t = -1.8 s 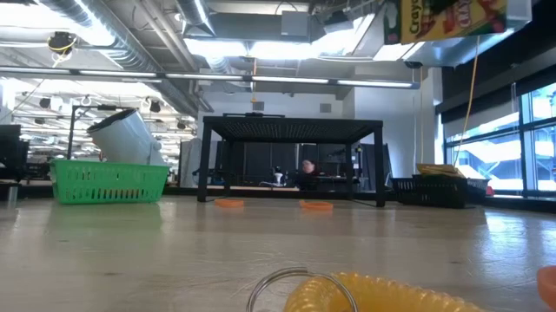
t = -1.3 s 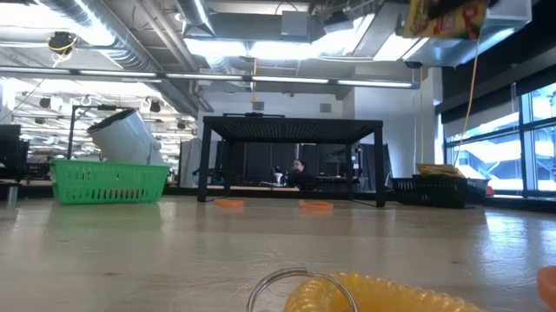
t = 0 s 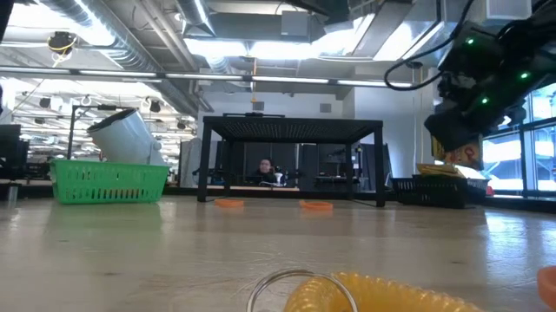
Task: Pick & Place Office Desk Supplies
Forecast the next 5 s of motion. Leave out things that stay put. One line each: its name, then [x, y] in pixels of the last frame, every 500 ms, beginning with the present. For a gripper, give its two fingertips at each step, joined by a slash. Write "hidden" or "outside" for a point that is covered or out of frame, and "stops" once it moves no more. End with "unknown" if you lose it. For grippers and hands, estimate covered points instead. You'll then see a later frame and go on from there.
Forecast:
yellow Crayola crayon box: [457, 150] [448, 161] [440, 169] stops
robot's left gripper: [337, 14]/[345, 15] [333, 10]/[341, 11] [345, 21]/[352, 20] [221, 121]/[224, 117] outside outside outside outside outside outside [228, 126]/[229, 126]
robot's right gripper: [446, 150]/[449, 149] [438, 159]/[441, 158] [430, 171]/[439, 167] [413, 150]/[427, 143] [408, 140]/[422, 134] [406, 139]/[421, 133] [404, 138]/[420, 133] [404, 138]/[420, 133] [406, 137]/[421, 131] [382, 99]/[395, 102] [381, 87]/[390, 97]

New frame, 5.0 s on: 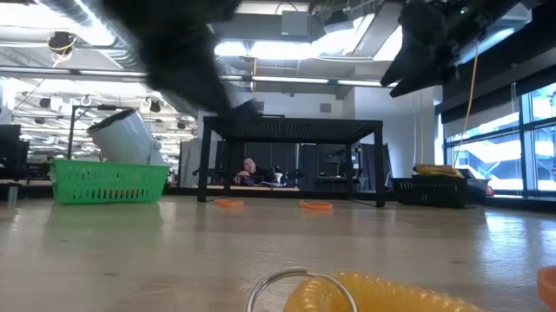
clear plastic bag: [242, 114] [343, 16] [352, 19] [346, 21] [341, 23] [345, 24] [351, 35] [397, 58] [520, 97] hidden hidden
robot's left gripper: [228, 126]/[229, 126] [353, 3]/[353, 3] [359, 10]/[360, 10] [356, 6]/[356, 6] [358, 3]/[358, 3] [357, 4]/[357, 4] [349, 14]/[355, 8] [327, 33]/[335, 29] [288, 117]/[294, 119] [241, 175]/[243, 177] [229, 192]/[235, 194]
robot's right gripper: [381, 87]/[390, 97] [374, 81]/[382, 96] [373, 48]/[371, 72] [361, 9]/[348, 39] outside/[329, 10] outside [324, 12]/[324, 13] [382, 86]/[381, 86] outside outside outside

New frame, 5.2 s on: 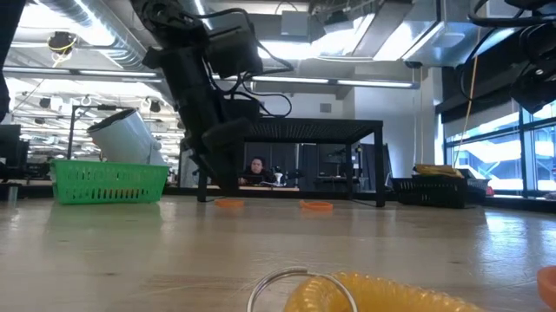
clear plastic bag: hidden hidden hidden [517, 65] [400, 17] [341, 16] [337, 12] [337, 12] [344, 14] [449, 41] hidden
orange rubber band: [229, 203] [229, 203] [229, 203] [301, 155] [341, 25] [348, 15] [350, 4] [349, 3] [353, 8] hidden hidden
robot's left gripper: [229, 191]/[235, 194] [228, 210]/[234, 214] [232, 213]/[232, 213] [290, 140]/[290, 140] [346, 8]/[346, 7] outside outside outside outside [324, 64]/[330, 58] [314, 122]/[322, 121]
robot's right gripper: outside outside outside outside [434, 1]/[418, 20] outside/[357, 11] outside/[340, 10] outside/[341, 7] [346, 7]/[346, 8] [496, 61]/[496, 62] outside

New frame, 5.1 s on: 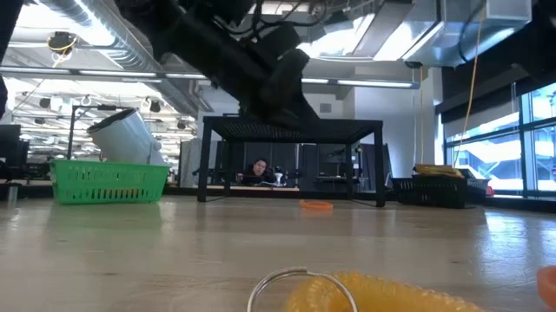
clear plastic bag: hidden hidden hidden hidden hidden hidden hidden [500, 74] [433, 44] [378, 20] [366, 15]
orange rubber band: [316, 205] [316, 205] [316, 205] [316, 205] [316, 205] [316, 205] [326, 196] [351, 172] [379, 84] [397, 17] [398, 9]
robot's left gripper: [315, 132]/[323, 131] [314, 154]/[323, 155] [316, 180]/[319, 182] [308, 207]/[311, 212] [329, 185]/[333, 191] [314, 216]/[319, 219] [308, 222]/[308, 222] [344, 171]/[344, 171] [377, 57]/[377, 57] outside outside
robot's right gripper: outside outside outside outside outside outside outside outside/[552, 107] [428, 12]/[411, 31] outside/[376, 5] outside/[377, 7]

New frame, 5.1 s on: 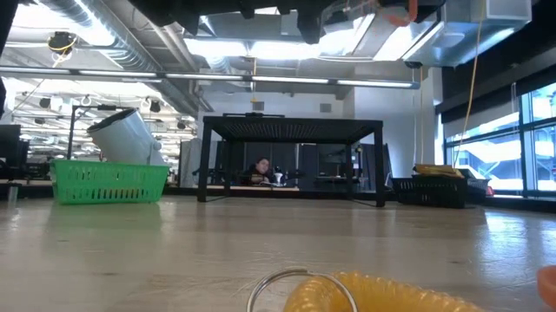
clear plastic bag: [363, 14] [391, 6] hidden hidden hidden hidden hidden hidden hidden hidden hidden
orange rubber band: [398, 7] [412, 4] hidden hidden hidden hidden hidden hidden hidden hidden hidden
yellow coil keychain: [374, 301] [374, 301] [374, 301] [374, 301] [374, 301] [374, 301] [373, 301] [369, 301] [363, 270] [360, 241] [356, 156]
robot's left gripper: outside outside [381, 22]/[384, 1] [382, 54]/[384, 32] [335, 58]/[313, 20] [296, 43]/outside [292, 101]/[248, 41] outside outside outside [351, 131]/[351, 131]
robot's right gripper: outside/[380, 4] outside [553, 39]/[553, 40] outside outside outside outside outside outside outside outside

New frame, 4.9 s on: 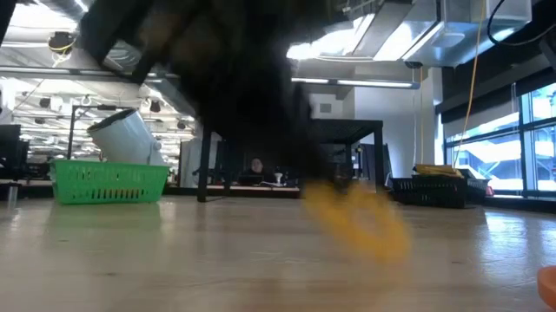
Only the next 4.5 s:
yellow coil keychain: [357, 220] [354, 76] hidden [166, 124] [132, 134] [113, 167] [113, 191] stops
robot's left gripper: [339, 213]/[338, 213] [346, 15]/[346, 15] outside [240, 78]/[240, 78] [138, 121]/[138, 121] [122, 142]/[123, 145] [129, 137]/[131, 145] [165, 113]/[169, 115] [174, 87]/[176, 83] [177, 82]/[179, 78]
robot's right gripper: outside [554, 115]/[537, 130] outside/[422, 33] outside/[424, 33] outside/[424, 33] outside/[424, 33] outside/[456, 41] outside/[520, 138] outside/[505, 255] outside/[527, 278]

